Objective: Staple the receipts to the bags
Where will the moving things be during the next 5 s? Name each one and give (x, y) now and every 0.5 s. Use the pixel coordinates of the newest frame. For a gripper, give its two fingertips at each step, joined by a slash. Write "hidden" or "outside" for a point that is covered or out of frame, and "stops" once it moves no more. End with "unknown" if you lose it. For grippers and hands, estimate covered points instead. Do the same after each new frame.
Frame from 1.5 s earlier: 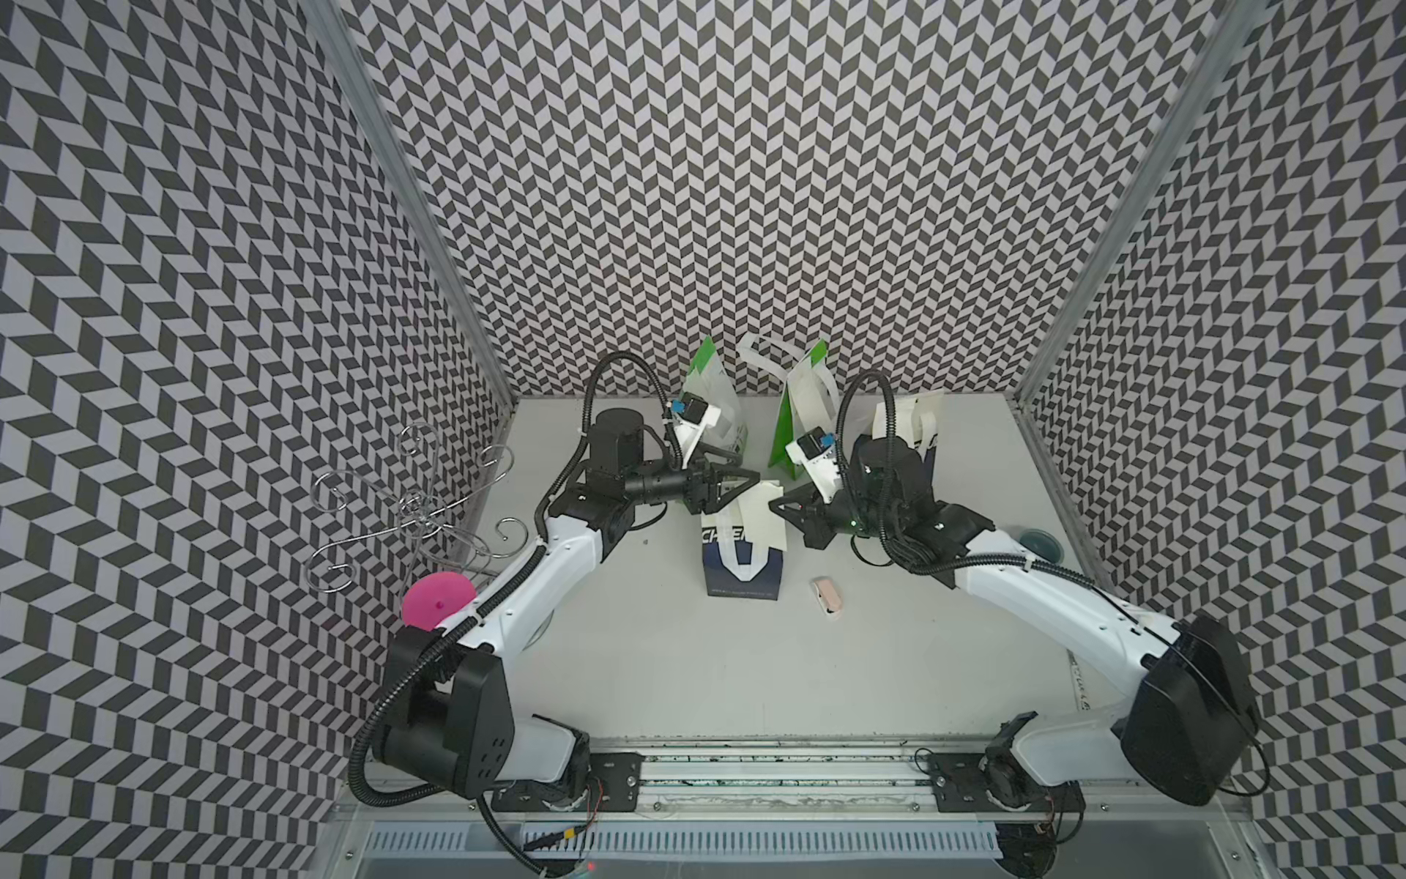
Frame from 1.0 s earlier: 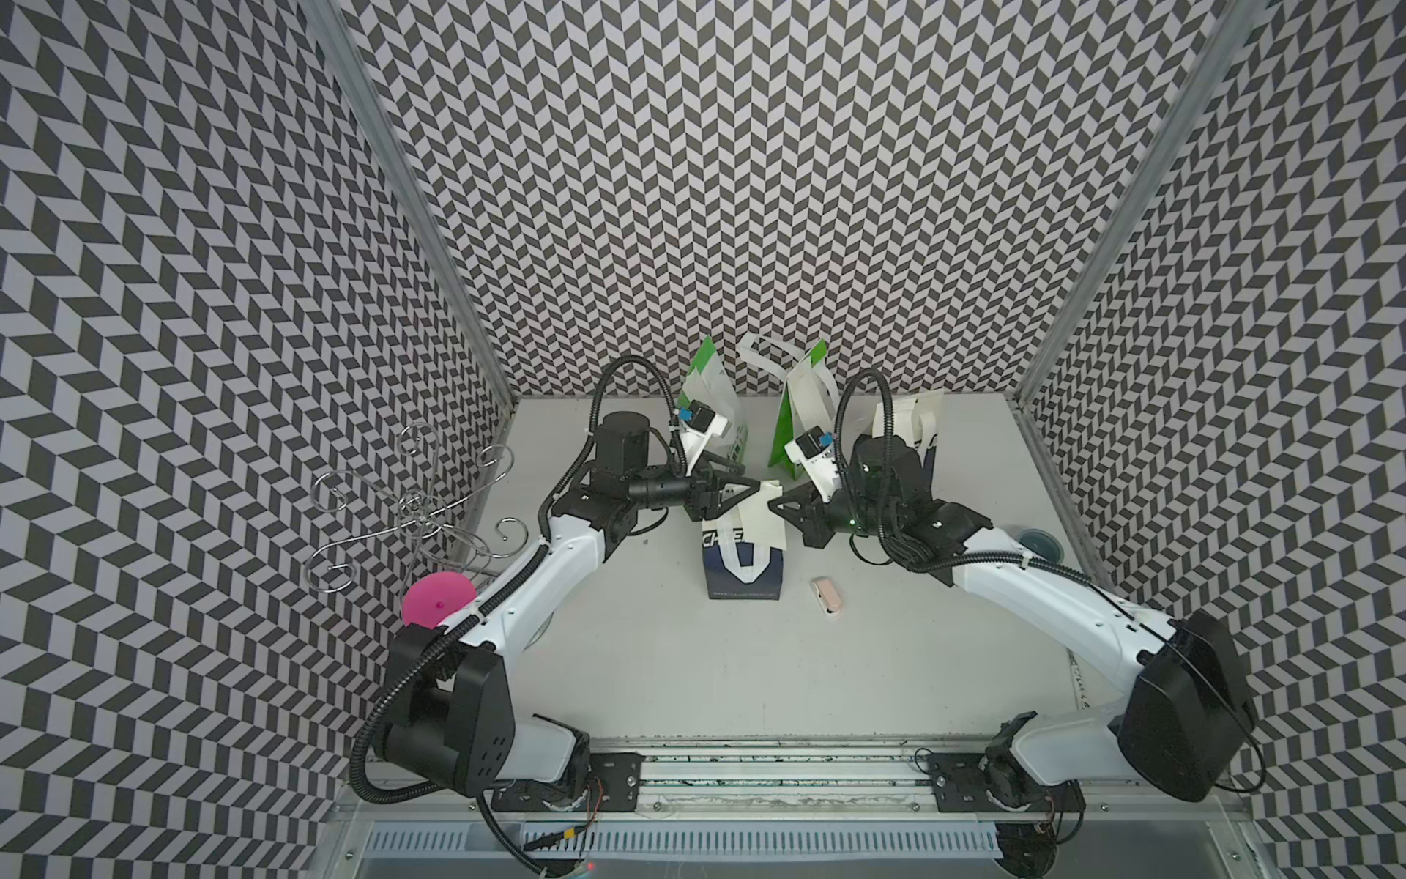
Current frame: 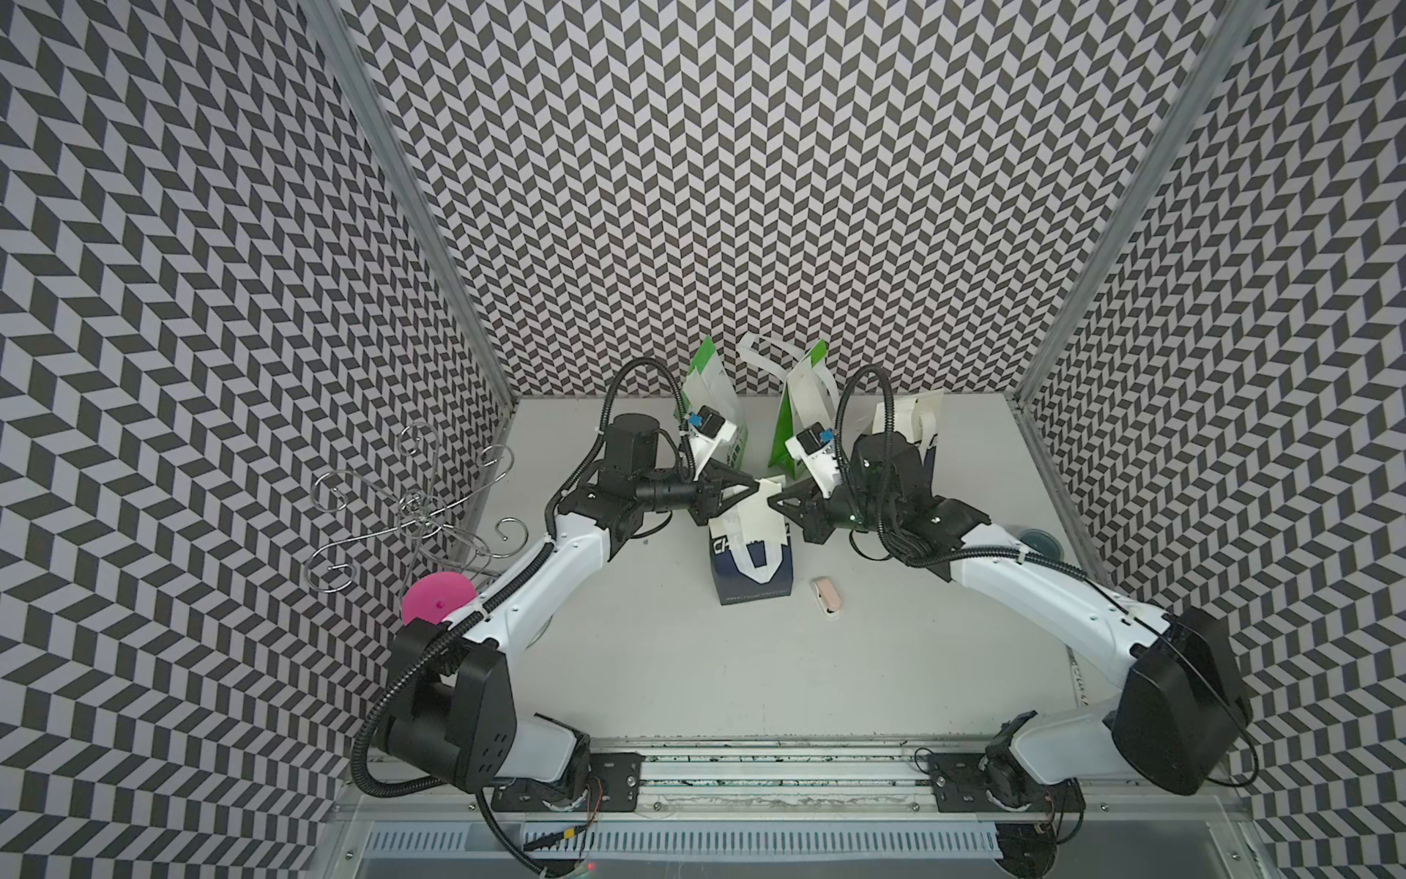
small pink stapler: (828, 593) (828, 593) (828, 593) (828, 593) (828, 593) (820, 549) (797, 451) (762, 435) (755, 443) (756, 451) (761, 461)
robot's right gripper: (769, 500)/(770, 499) (770, 495)/(794, 480) (811, 547)/(842, 538) (808, 581)/(834, 573) (809, 593)/(831, 586) (814, 559)/(826, 554) (783, 444)/(796, 440) (751, 435)/(763, 431) (742, 446)/(754, 442) stops

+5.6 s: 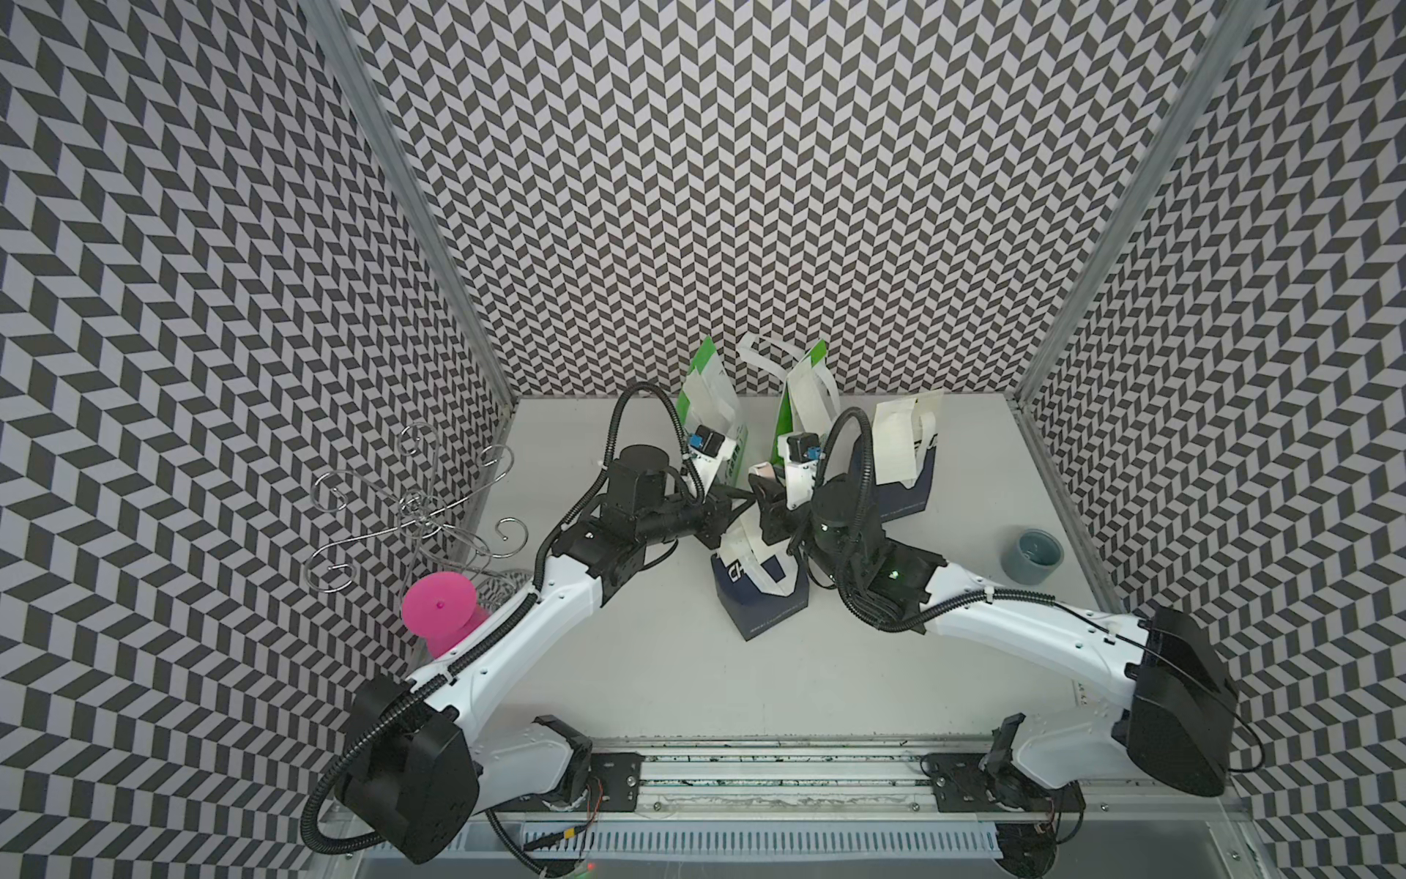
navy bag with white handles: (760, 574) (762, 564) (778, 589) (784, 605) (786, 615) (794, 609) (796, 597) (792, 592) (793, 584) (786, 564) (790, 535)
small pink stapler: (762, 479) (773, 492) (786, 525) (792, 540) (792, 543) (797, 532) hidden hidden hidden hidden hidden
white paper receipt: (758, 534) (768, 531) (780, 561) (786, 580) (791, 588) (800, 579) (801, 564) (797, 556) (799, 546) (803, 520) (806, 490)
robot's left gripper: (751, 495)/(753, 496) (757, 498)/(758, 500) (774, 532)/(775, 534) (782, 547)/(782, 549) (783, 553)/(783, 555) (788, 549)/(788, 552) (800, 514)/(801, 516) (797, 518)/(798, 520) (796, 505)/(797, 506) (793, 498)/(795, 499) (783, 424)/(785, 425)
robot's right gripper: (750, 478)/(764, 473) (772, 499)/(807, 480) (792, 552)/(809, 512) (777, 572)/(786, 529) (776, 565)/(779, 547) (777, 561)/(788, 518) (793, 494)/(818, 464) (780, 487)/(793, 476) (786, 467)/(800, 459) (836, 432)/(851, 428) (858, 491)/(871, 490)

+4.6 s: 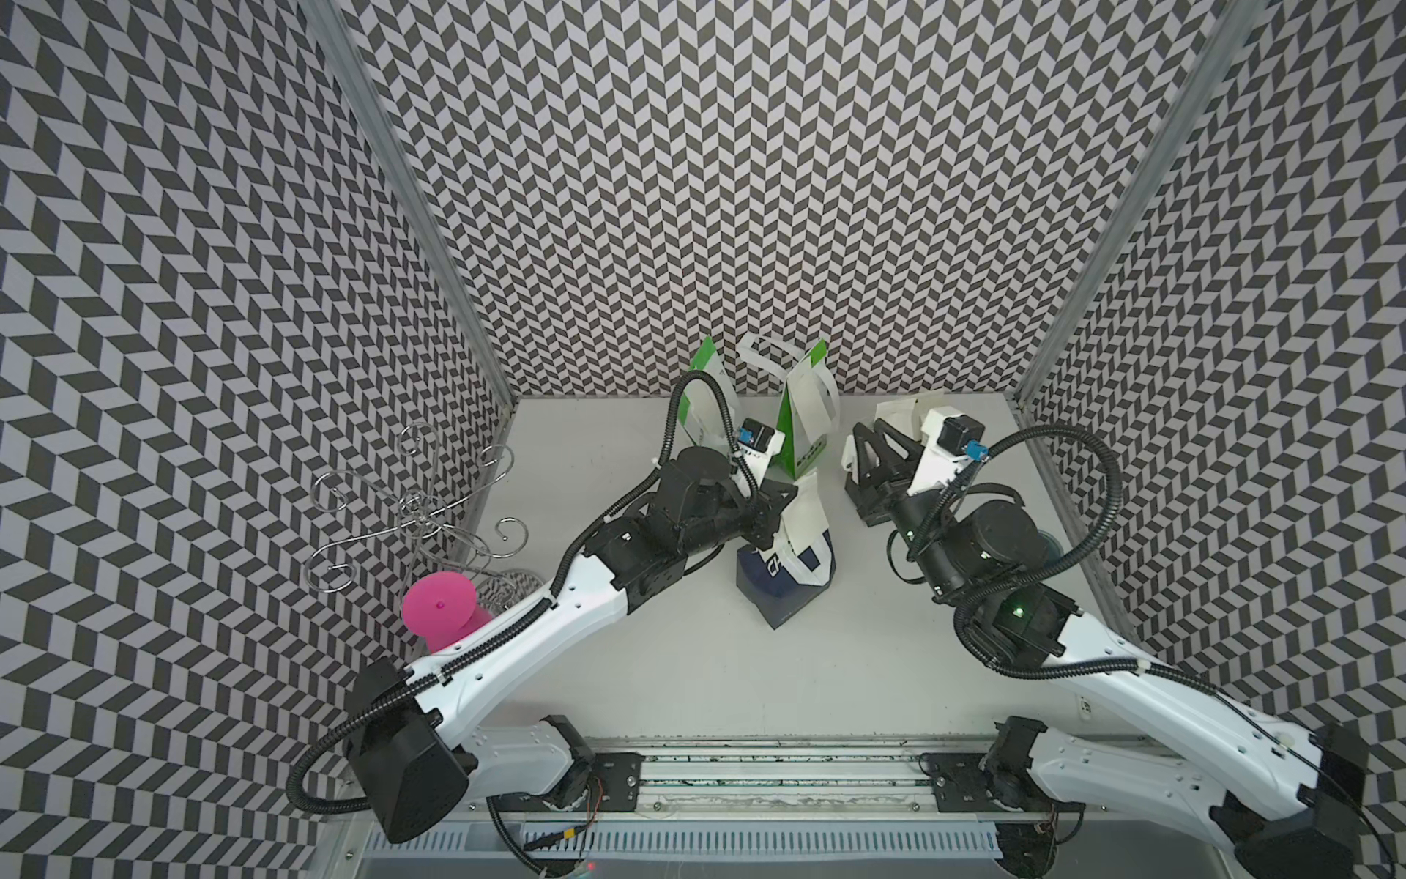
navy bag with white handles: (784, 560) (791, 529) (795, 508) stops
white paper receipt: (804, 514) (807, 484) (808, 463) stops
robot's left gripper: (792, 487)/(794, 488) (791, 424)/(793, 425) (777, 420)/(822, 436) (726, 428)/(778, 456) (670, 520)/(720, 545) (593, 505)/(649, 504) (576, 508)/(628, 509) stops
robot's right gripper: (855, 427)/(870, 424) (852, 518)/(864, 516) (836, 590)/(846, 588) (817, 591)/(852, 585) (842, 571)/(886, 571) (880, 530)/(932, 547) (895, 518)/(948, 538) (921, 502)/(978, 525) (957, 505)/(1017, 524) (942, 500)/(1000, 511) (944, 493)/(1002, 505)

